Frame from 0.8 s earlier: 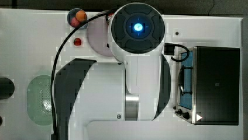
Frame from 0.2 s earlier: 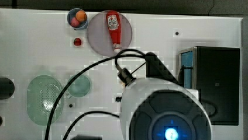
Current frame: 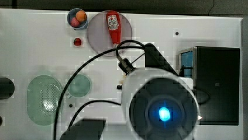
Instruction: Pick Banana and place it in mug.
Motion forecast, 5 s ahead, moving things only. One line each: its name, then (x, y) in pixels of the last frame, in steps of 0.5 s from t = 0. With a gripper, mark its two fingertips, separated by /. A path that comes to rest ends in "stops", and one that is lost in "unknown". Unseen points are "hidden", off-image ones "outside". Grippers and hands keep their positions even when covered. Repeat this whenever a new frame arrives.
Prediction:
yellow peeled banana: (130, 81) (130, 81) (130, 81) (130, 81) hidden hidden hidden (134, 80) (109, 87) (78, 96) (63, 96)
gripper: (147, 92)/(130, 70) (142, 95)/(129, 79) (139, 92)/(127, 79) (136, 90)/(125, 78) (136, 89)/(128, 80) (135, 87)/(130, 81) (134, 88)/(128, 83) (139, 88)/(131, 80) (121, 85)/(112, 76) (79, 101)/(71, 93) (56, 100)/(50, 92)

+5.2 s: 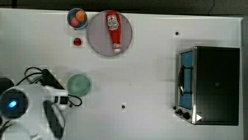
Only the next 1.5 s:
gripper: (59, 97)/(53, 89) (80, 97)/(73, 86) (82, 96)/(73, 81) (87, 95)/(75, 75)

